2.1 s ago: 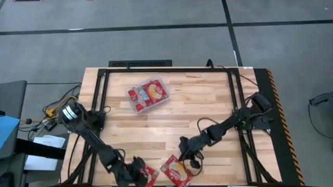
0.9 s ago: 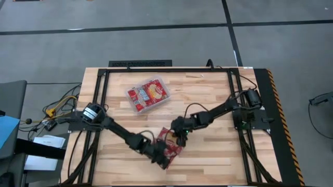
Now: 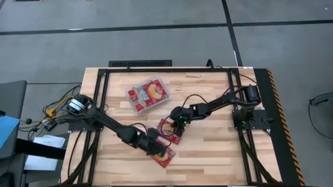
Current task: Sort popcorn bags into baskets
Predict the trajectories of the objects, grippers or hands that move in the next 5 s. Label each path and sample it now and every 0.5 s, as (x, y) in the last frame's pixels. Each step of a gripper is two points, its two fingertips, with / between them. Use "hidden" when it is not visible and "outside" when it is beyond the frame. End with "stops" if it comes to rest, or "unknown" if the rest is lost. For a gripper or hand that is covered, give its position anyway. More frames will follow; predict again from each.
red popcorn bag: (169, 131) (170, 128) (171, 127) (171, 126) (174, 128) (174, 130) (162, 109) (151, 92) (152, 90) stops
robot's left gripper: (160, 147)/(163, 149) (155, 133)/(163, 134) (156, 129)/(163, 129) (160, 127)/(166, 126) (165, 128)/(165, 128) (168, 131)/(168, 131) (154, 106)/(154, 106) (144, 89)/(144, 89) (146, 85)/(146, 85) (147, 80)/(148, 81) (145, 77)/(150, 79)
robot's right gripper: (172, 125)/(172, 125) (172, 121)/(173, 121) (172, 121)/(172, 121) (170, 120)/(171, 120) (171, 120)/(171, 120) (183, 100)/(183, 100) (189, 91)/(189, 90) (186, 91)/(186, 90) stops

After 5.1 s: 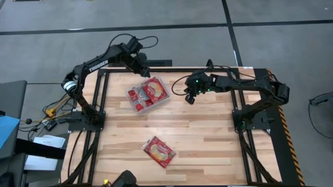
red popcorn bag: (160, 152) (160, 152) (160, 152) (159, 152) (157, 145) (155, 139) (154, 134) (154, 132) (152, 127) (146, 113) (139, 100)
robot's left gripper: (145, 75)/(150, 77) (144, 114)/(148, 118) (148, 142)/(152, 143) (153, 158)/(156, 159) (154, 162)/(158, 162) (151, 146)/(155, 145) (151, 142)/(155, 141) (150, 134)/(154, 133) (154, 136)/(154, 136) (161, 137)/(161, 137) (139, 103)/(139, 103)
robot's right gripper: (184, 91)/(184, 91) (176, 105)/(176, 104) (169, 139)/(169, 138) (165, 152)/(165, 152) (163, 144)/(163, 144) (162, 137)/(162, 137) (161, 132)/(161, 132) (161, 134)/(161, 134) (165, 135)/(165, 134) (174, 104)/(174, 103) (179, 93)/(179, 92)

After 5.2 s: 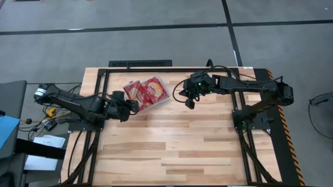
robot's right gripper: (179, 94)/(179, 93) (179, 94)/(179, 93) (179, 94)/(179, 93) (179, 94)/(179, 93) (180, 91)/(180, 90) (180, 91)/(180, 90) (181, 88)/(181, 87) (181, 87)/(181, 86) (182, 86)/(182, 85) (202, 88)/(202, 88) (201, 94)/(201, 93)

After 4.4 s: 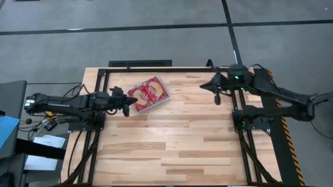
robot's left gripper: (137, 98)/(138, 99) (134, 101)/(134, 102) (128, 107)/(128, 108) (129, 108)/(129, 109) (129, 108)/(129, 108) (128, 105)/(128, 106) (130, 107)/(130, 108) stops
robot's right gripper: (198, 88)/(198, 87) (202, 93)/(202, 93) (205, 87)/(205, 86) (208, 96)/(208, 96) (209, 105)/(208, 104) (209, 97)/(210, 96) stops

